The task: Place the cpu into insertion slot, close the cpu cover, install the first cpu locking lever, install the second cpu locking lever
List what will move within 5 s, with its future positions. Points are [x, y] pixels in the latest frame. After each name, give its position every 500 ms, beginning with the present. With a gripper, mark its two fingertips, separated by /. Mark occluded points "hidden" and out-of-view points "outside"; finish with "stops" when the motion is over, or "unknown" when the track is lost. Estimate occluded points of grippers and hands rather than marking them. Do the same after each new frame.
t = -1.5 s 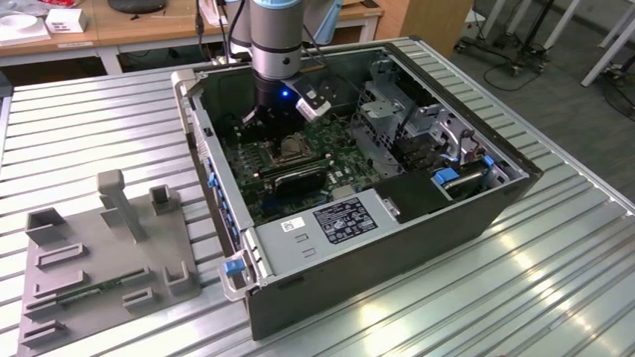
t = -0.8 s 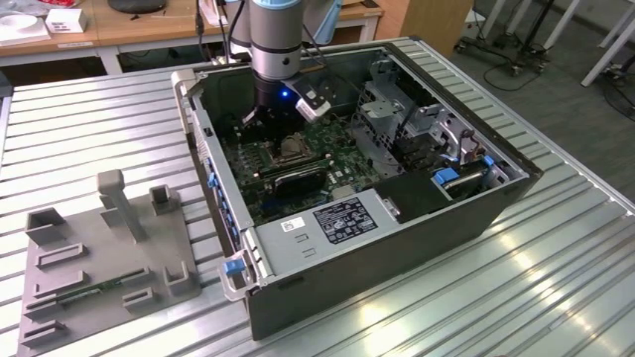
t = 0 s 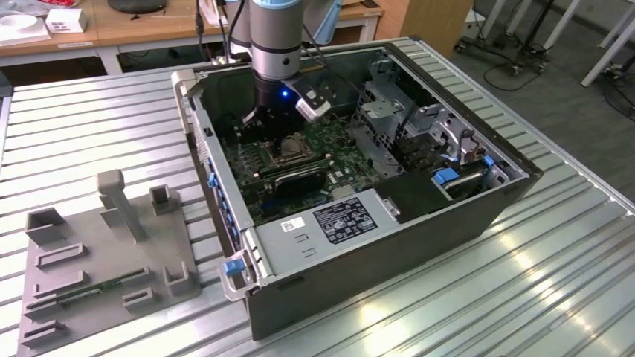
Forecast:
gripper: [278, 155]/[277, 155] [278, 153]/[278, 153] [278, 151]/[277, 151] [278, 149]/[278, 149] [278, 147]/[278, 147] [278, 147]/[278, 147] [281, 146]/[280, 146] [285, 145]/[284, 145] [288, 144]/[288, 144] stops

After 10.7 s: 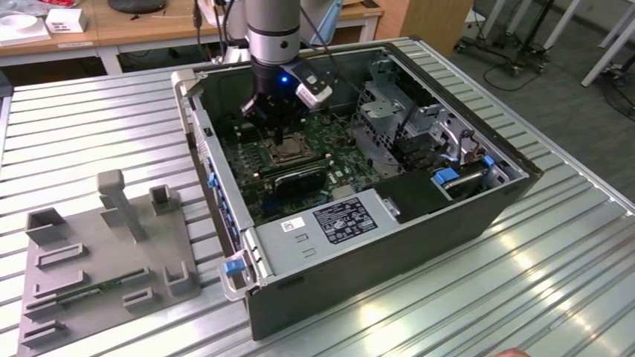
gripper: [280, 145]/[280, 145] [280, 143]/[280, 143] [280, 141]/[280, 141] [280, 141]/[279, 142] [277, 143]/[276, 143] [272, 144]/[272, 144] [268, 145]/[268, 145] stops

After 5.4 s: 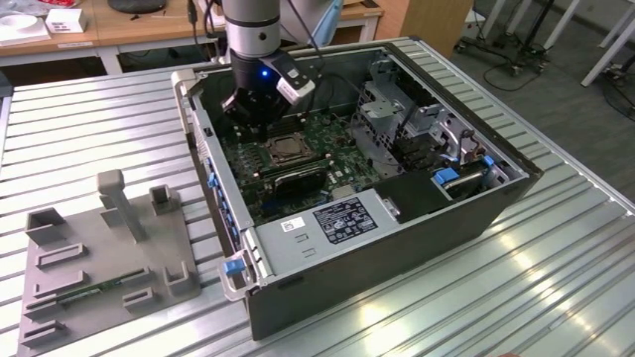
gripper: [265, 143]/[264, 143] [265, 142]/[264, 142] [262, 143]/[262, 143] [262, 143]/[262, 143] [262, 142]/[261, 142] [261, 141]/[261, 141] [260, 139]/[260, 140] [259, 138]/[259, 138] [258, 137]/[257, 137] stops

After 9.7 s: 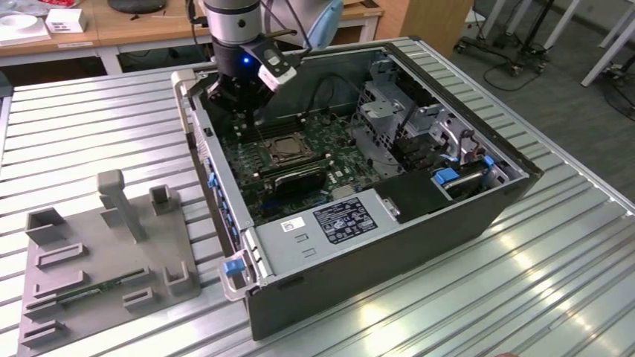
metal cpu locking lever: [258, 130] [258, 130] [258, 129] [259, 128] [261, 127] [264, 126] [271, 127] [277, 129] stops
gripper: [252, 128]/[252, 128] [251, 127]/[251, 127] [251, 126]/[251, 127] [253, 126]/[253, 126] [257, 125]/[256, 125] [261, 124]/[261, 124] [265, 123]/[265, 123] [269, 122]/[269, 122] [272, 122]/[271, 122] stops

